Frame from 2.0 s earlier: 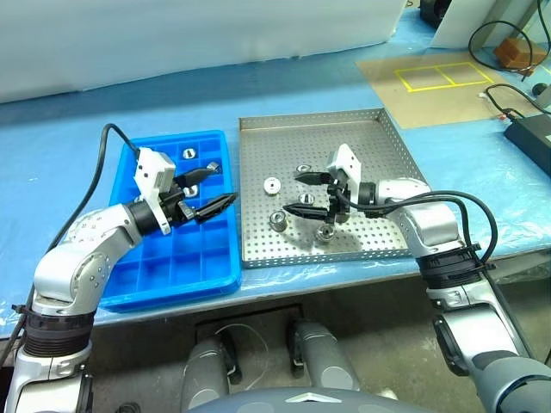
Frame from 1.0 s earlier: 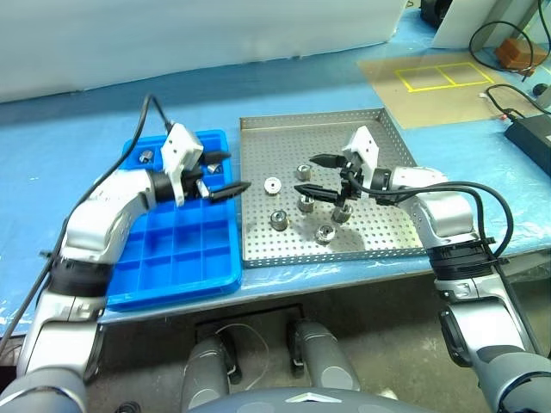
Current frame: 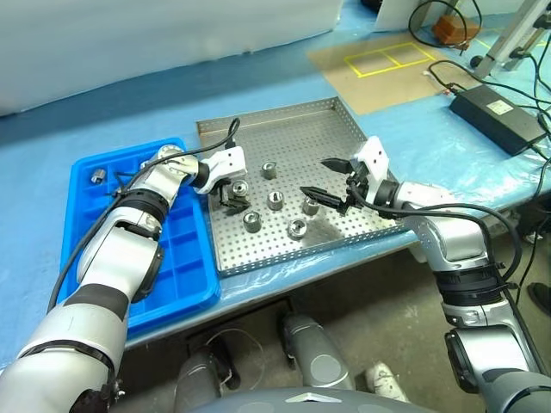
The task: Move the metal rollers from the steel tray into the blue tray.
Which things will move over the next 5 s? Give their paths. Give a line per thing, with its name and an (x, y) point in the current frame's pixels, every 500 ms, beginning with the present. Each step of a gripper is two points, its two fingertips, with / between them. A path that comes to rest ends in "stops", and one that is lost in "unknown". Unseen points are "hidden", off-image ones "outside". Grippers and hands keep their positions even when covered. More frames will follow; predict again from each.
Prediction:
metal roller: (240, 188) (236, 190) (236, 178) (171, 187) (133, 215) (132, 229) (144, 229) (156, 230) hidden hidden hidden
metal roller: (252, 222) (249, 223) (244, 224) (250, 223) (285, 221) (304, 221) (303, 222) (301, 222) (276, 223) (246, 224) (246, 223)
metal roller: (275, 200) (272, 200) (268, 201) (273, 202) (307, 204) hidden hidden (331, 208) (304, 206) (271, 202) (267, 204)
metal roller: (269, 170) (265, 171) (260, 171) (257, 171) hidden hidden hidden hidden hidden (264, 172) (259, 174)
metal roller: (311, 206) (307, 205) (302, 205) (300, 205) hidden hidden hidden (366, 224) (340, 215) (307, 206) (302, 207)
metal roller: (297, 229) (294, 229) (290, 229) (294, 230) (330, 237) (346, 243) (346, 243) (346, 242) (322, 236) (293, 231) (288, 232)
left gripper: (242, 177)/(251, 205) (240, 182)/(248, 202) (247, 167)/(248, 185) (184, 173)/(190, 193) (139, 201)/(153, 213) (136, 208)/(154, 219) (160, 175)/(182, 194) (183, 141)/(209, 169) (228, 176)/(241, 206) (261, 206)/(263, 237) (252, 209)/(255, 234)
right gripper: (320, 162)/(300, 188) (323, 162)/(301, 188) (317, 159)/(295, 185) (259, 161)/(249, 195) (198, 169)/(204, 213) (199, 170)/(205, 215) (220, 161)/(222, 203) (242, 151)/(239, 190) (294, 164)/(283, 198) (332, 185)/(315, 218) (331, 182)/(313, 213)

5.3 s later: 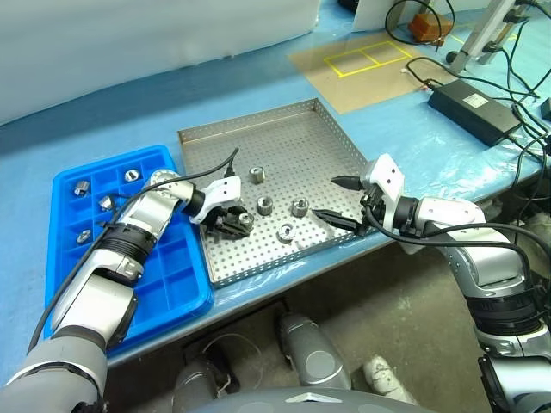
metal roller: hidden hidden hidden hidden hidden hidden (158, 227) hidden (85, 286) (78, 295) (73, 301)
metal roller: (246, 222) (206, 218) (156, 213) (153, 206) (171, 199) (183, 195) (191, 199) hidden (118, 244) (108, 251) (102, 256)
metal roller: (264, 206) (284, 207) (308, 209) (330, 212) (337, 214) (336, 213) (336, 213) (325, 211) (290, 208) (264, 208) (260, 207)
metal roller: (257, 175) hidden hidden hidden hidden hidden hidden (314, 176) hidden hidden hidden
metal roller: (300, 207) (318, 212) (341, 217) (363, 225) (370, 227) (369, 227) (369, 226) (358, 222) (323, 212) (298, 207) (293, 206)
metal roller: (286, 233) (303, 235) (324, 237) (343, 242) (349, 245) (349, 244) (349, 244) (339, 241) (307, 235) (283, 231) (280, 231)
left gripper: (247, 212)/(250, 233) (206, 209)/(215, 227) (155, 205)/(172, 220) (148, 199)/(168, 211) (165, 193)/(185, 203) (176, 190)/(196, 198) (192, 171)/(214, 184) (237, 164)/(255, 185) (287, 177)/(297, 201) (287, 180)/(293, 204) (273, 184)/(280, 208)
right gripper: (331, 180)/(312, 211) (296, 172)/(284, 207) (253, 163)/(250, 202) (241, 164)/(243, 204) (248, 169)/(250, 208) (254, 170)/(254, 209) (257, 169)/(256, 207) (287, 158)/(277, 194) (325, 158)/(307, 192) (337, 163)/(317, 196) (335, 163)/(314, 195)

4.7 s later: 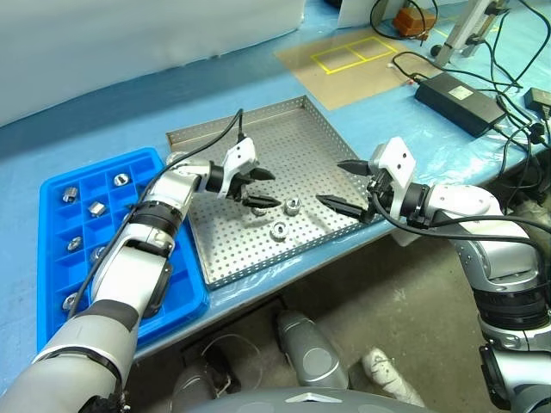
metal roller: (72, 302) (74, 301) (74, 301) (72, 303) hidden hidden (167, 225) (163, 227) hidden hidden hidden
metal roller: (101, 256) (103, 255) (104, 255) (101, 256) hidden hidden (198, 200) (195, 201) hidden hidden hidden
metal roller: (259, 208) (261, 206) (258, 201) (241, 191) (210, 184) (164, 220) (155, 251) (164, 249) (175, 251) (183, 253) hidden
metal roller: (293, 206) (294, 206) (293, 206) (293, 206) (305, 207) (334, 212) hidden hidden hidden (371, 226) (343, 217)
metal roller: (279, 231) (280, 231) (281, 231) (280, 230) (291, 230) (333, 237) (354, 245) (352, 245) (351, 244) (350, 244) (326, 236)
left gripper: (275, 178)/(282, 203) (271, 187)/(278, 212) (265, 192)/(272, 211) (249, 183)/(256, 200) (216, 173)/(229, 187) (165, 206)/(185, 217) (156, 236)/(177, 247) (167, 229)/(188, 244) (197, 203)/(221, 225) (235, 180)/(260, 207) (250, 171)/(271, 197)
right gripper: (337, 164)/(316, 196) (333, 162)/(313, 195) (331, 161)/(311, 193) (317, 160)/(298, 193) (262, 160)/(252, 197) (228, 168)/(230, 208) (220, 169)/(227, 212) (224, 168)/(229, 210) (231, 161)/(233, 201) (248, 146)/(244, 184) (273, 148)/(262, 183)

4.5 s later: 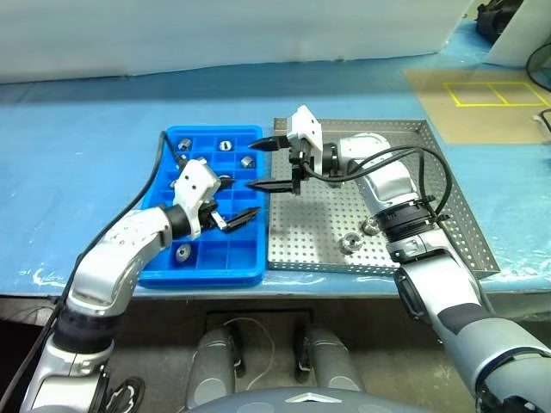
metal roller: hidden hidden (93, 277) (94, 275) hidden (89, 278) (91, 274) (97, 268) (97, 268) (97, 268) (103, 263)
metal roller: hidden hidden (124, 237) (126, 235) hidden (120, 237) (123, 235) (129, 231) (129, 231) (129, 231) (136, 227)
metal roller: (183, 253) hidden hidden hidden hidden (124, 296) (127, 293) (132, 288) (132, 288) (132, 288) (136, 284)
metal roller: hidden hidden (268, 171) (272, 170) (258, 172) (263, 168) (269, 167) (261, 170) (260, 170) (260, 170) (230, 165)
metal roller: (371, 226) (343, 217) (315, 208) (312, 205) (299, 203) (303, 203) (306, 203) hidden hidden hidden (318, 205)
metal roller: (350, 244) (326, 236) (301, 229) (298, 227) (286, 226) (290, 225) (293, 224) (297, 225) stops
left gripper: (235, 180)/(260, 207) (250, 171)/(271, 197) (265, 163)/(283, 187) (259, 161)/(278, 179) (239, 170)/(255, 196) (196, 177)/(215, 206) (201, 180)/(220, 211) (200, 183)/(219, 213) (201, 185)/(220, 214) (201, 184)/(220, 213) (173, 193)/(195, 228)
right gripper: (248, 146)/(244, 184) (273, 148)/(262, 183) (297, 150)/(280, 183) (302, 150)/(283, 182) (291, 145)/(267, 169) (262, 152)/(238, 168) (269, 151)/(253, 165) (257, 157)/(240, 171) (256, 158)/(245, 170) (256, 159)/(247, 171) (227, 147)/(221, 158)

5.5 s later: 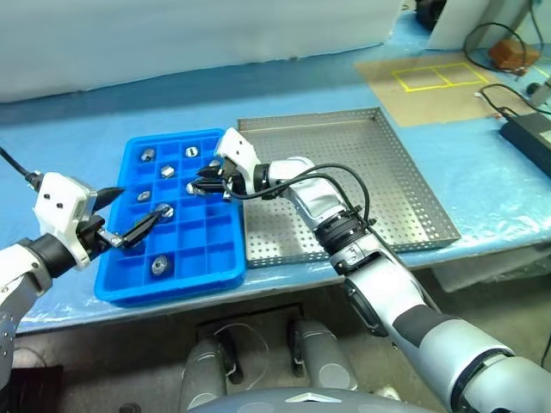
metal roller: (132, 244) (156, 229) (151, 231) hidden hidden hidden hidden hidden (107, 263) hidden (168, 223)
metal roller: (164, 212) (188, 202) (183, 204) (184, 204) hidden hidden hidden hidden hidden (163, 215) (199, 199)
metal roller: (160, 266) (180, 253) (176, 256) (176, 256) (166, 262) (140, 283) (132, 291) (135, 288) (138, 285) (158, 269) (190, 248)
metal roller: (198, 188) (212, 194) (232, 196) (236, 200) (227, 205) (201, 212) hidden hidden (197, 213) (218, 207) (251, 199)
metal roller: hidden hidden hidden (362, 220) (350, 216) (323, 207) (315, 205) (293, 199) (266, 193) (247, 207) (245, 222)
metal roller: hidden hidden (338, 240) (341, 238) (332, 234) (306, 230) (299, 229) (302, 229) (305, 229) (323, 234) (350, 244)
left gripper: (125, 189)/(163, 212) (139, 199)/(172, 221) (163, 194)/(194, 221) (186, 185)/(213, 213) (212, 177)/(236, 205) (225, 179)/(246, 207) (222, 185)/(243, 212) (207, 189)/(230, 217) (191, 193)/(215, 221) (167, 201)/(198, 227) (152, 209)/(188, 232)
right gripper: (196, 173)/(190, 183) (206, 180)/(203, 191) (227, 182)/(225, 194) (259, 159)/(252, 175) (339, 169)/(331, 184) (340, 195)/(331, 210) (315, 195)/(308, 211) (292, 189)/(285, 207) (265, 184)/(257, 204) (245, 197)/(240, 219) (243, 211)/(244, 234)

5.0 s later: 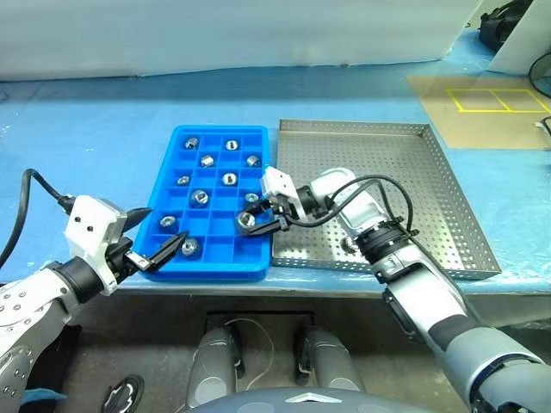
metal roller: (168, 223) (162, 226) (163, 226) hidden hidden hidden hidden hidden (152, 231) (168, 222) (166, 224)
metal roller: (199, 199) (194, 200) (195, 200) (194, 201) hidden hidden hidden (145, 225) (184, 205) (200, 198) (198, 200)
metal roller: (190, 248) (185, 251) (186, 250) (183, 252) (162, 267) (141, 281) (139, 282) (142, 281) (176, 256) (189, 248) (188, 250)
metal roller: (251, 199) (247, 200) (247, 200) (246, 200) (223, 206) (200, 212) (198, 213) (201, 213) hidden hidden hidden
metal roller: (245, 222) (248, 238) (246, 254) (246, 251) (227, 258) (208, 265) (206, 264) (208, 265) (238, 254) (251, 250) (249, 251)
metal roller: (350, 244) (347, 244) (347, 244) (350, 242) (329, 237) (308, 231) (304, 229) (258, 210) (214, 216) (217, 228) (221, 257)
left gripper: (152, 209)/(188, 232) (158, 204)/(193, 228) (158, 209)/(193, 232) (195, 188)/(221, 215) (210, 189)/(233, 217) (225, 189)/(245, 218) (222, 191)/(241, 221) (180, 201)/(204, 231) (131, 214)/(164, 239) (133, 225)/(172, 248) (140, 219)/(178, 242)
right gripper: (243, 211)/(244, 234) (242, 228)/(246, 253) (232, 232)/(242, 265) (275, 195)/(275, 224) (290, 201)/(286, 230) (305, 207)/(298, 237) (299, 216)/(298, 237) (250, 199)/(250, 219) (206, 205)/(208, 227) (206, 219)/(210, 241) (200, 213)/(210, 250)

